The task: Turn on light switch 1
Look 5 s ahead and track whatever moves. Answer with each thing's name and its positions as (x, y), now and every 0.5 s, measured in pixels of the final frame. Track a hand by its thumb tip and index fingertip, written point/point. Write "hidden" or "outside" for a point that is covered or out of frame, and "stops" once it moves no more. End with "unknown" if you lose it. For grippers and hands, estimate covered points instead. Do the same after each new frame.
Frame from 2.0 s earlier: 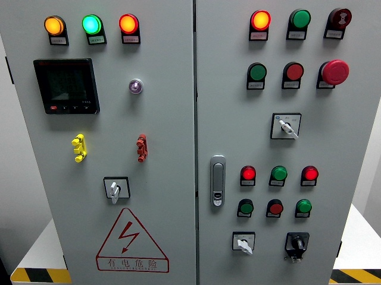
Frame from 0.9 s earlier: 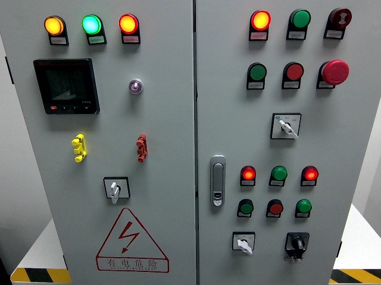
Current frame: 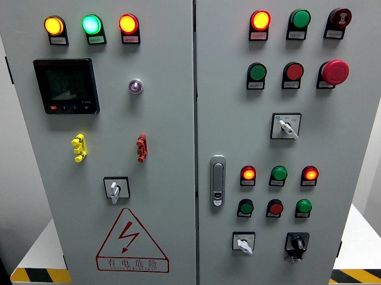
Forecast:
dark grey robot hand: outside outside outside outside outside (107, 278)/(117, 264) (105, 233)/(108, 226) (109, 214)/(108, 210) (109, 203)/(106, 204) (111, 192)/(105, 197) (113, 190)/(106, 196)

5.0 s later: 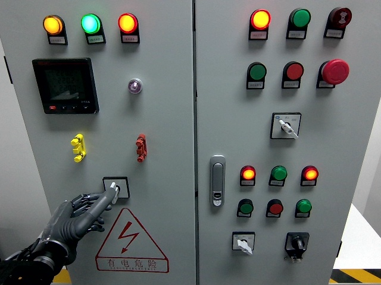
dark grey robot hand: (113, 190)/(106, 196) (114, 189)/(107, 198) (114, 185)/(107, 195) (114, 185)/(107, 195) (116, 185)/(108, 195) (119, 187)/(111, 195) (119, 186)/(111, 196) (120, 186)/(111, 197) (120, 185)/(112, 196) stops

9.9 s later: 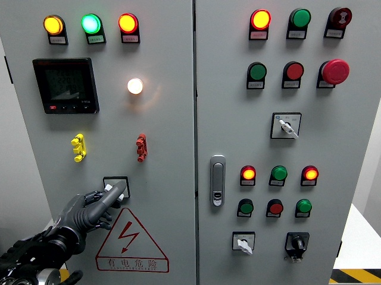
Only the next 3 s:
dark grey robot hand: (123, 183)/(112, 195) (122, 191)/(110, 200) (118, 226)/(111, 230) outside outside outside outside

